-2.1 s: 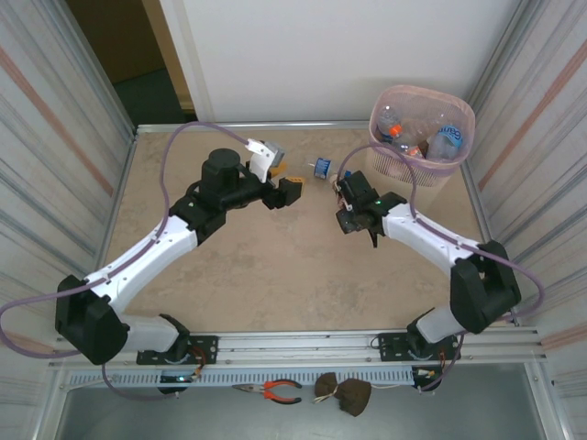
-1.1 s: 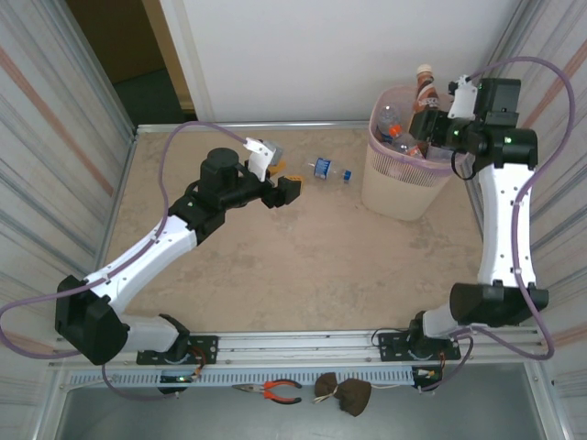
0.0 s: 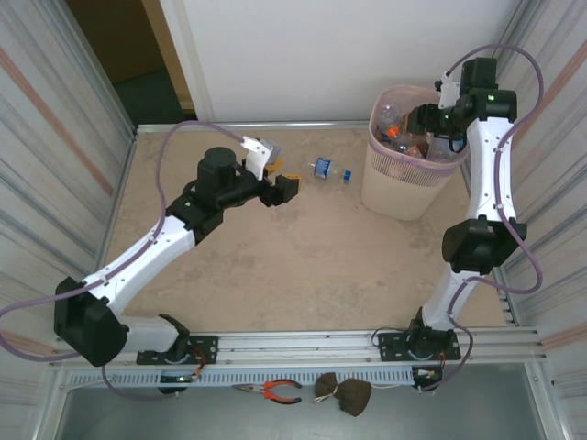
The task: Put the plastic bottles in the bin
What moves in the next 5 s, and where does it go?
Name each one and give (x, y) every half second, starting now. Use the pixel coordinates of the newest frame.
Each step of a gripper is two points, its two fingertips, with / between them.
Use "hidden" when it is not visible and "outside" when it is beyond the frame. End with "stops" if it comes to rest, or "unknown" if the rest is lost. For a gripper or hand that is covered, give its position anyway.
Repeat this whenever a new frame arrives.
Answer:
small clear bottle with blue label and cap: (327, 170) (327, 170) (327, 170) (327, 170) (327, 170) (327, 170) (327, 170) (327, 170) (327, 170) (325, 170) (333, 157)
robot's left gripper: (283, 164)/(301, 179) (282, 163)/(300, 178) (282, 163)/(300, 178) (281, 163)/(298, 177) (274, 166)/(292, 181) (249, 172)/(269, 185) (241, 178)/(262, 190) (241, 185)/(262, 196) stops
robot's right gripper: (412, 127)/(435, 130) (423, 117)/(434, 118) (422, 131)/(429, 132) (421, 132)/(429, 133) (385, 111)/(394, 110) (318, 146)/(326, 136) (306, 169)/(315, 149) (305, 175)/(315, 153) (304, 177)/(312, 162) (303, 177)/(311, 164) (293, 151)/(305, 140)

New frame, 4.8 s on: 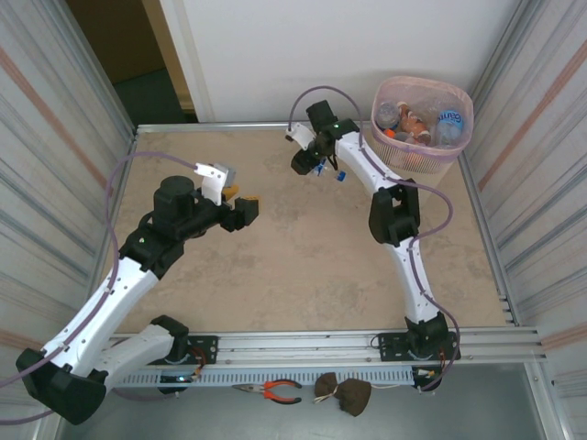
small clear bottle with blue label and cap: (322, 167) (350, 142) (379, 117) (395, 109) (393, 115) (391, 119) stops
robot's left gripper: (239, 189)/(260, 200) (240, 186)/(260, 197) (246, 180)/(266, 191) (249, 181)/(268, 192) (250, 180)/(269, 191) stops
robot's right gripper: (297, 167)/(307, 155) (295, 124)/(308, 115) (372, 66)/(387, 65) (394, 78)/(405, 81) (388, 98)/(398, 101) (382, 106)/(397, 106) (389, 93)/(409, 93) (384, 76)/(391, 75) (382, 100)/(385, 100) (382, 125)/(385, 125) (414, 115)/(418, 116)

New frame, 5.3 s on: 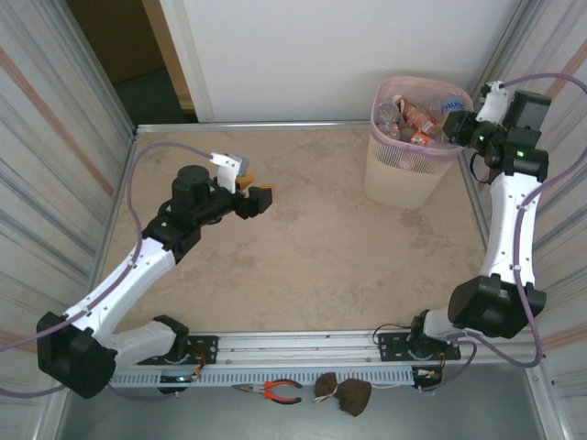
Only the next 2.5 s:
robot's left gripper: (255, 178)/(274, 189) (256, 177)/(275, 188) (218, 181)/(250, 191) (181, 210)/(215, 214) (183, 211)/(214, 215) (188, 210)/(217, 215)
robot's right gripper: (447, 119)/(452, 120) (450, 134)/(453, 136) (451, 162)/(475, 171) (415, 211)/(447, 219) (405, 210)/(435, 216) (389, 206)/(419, 209)

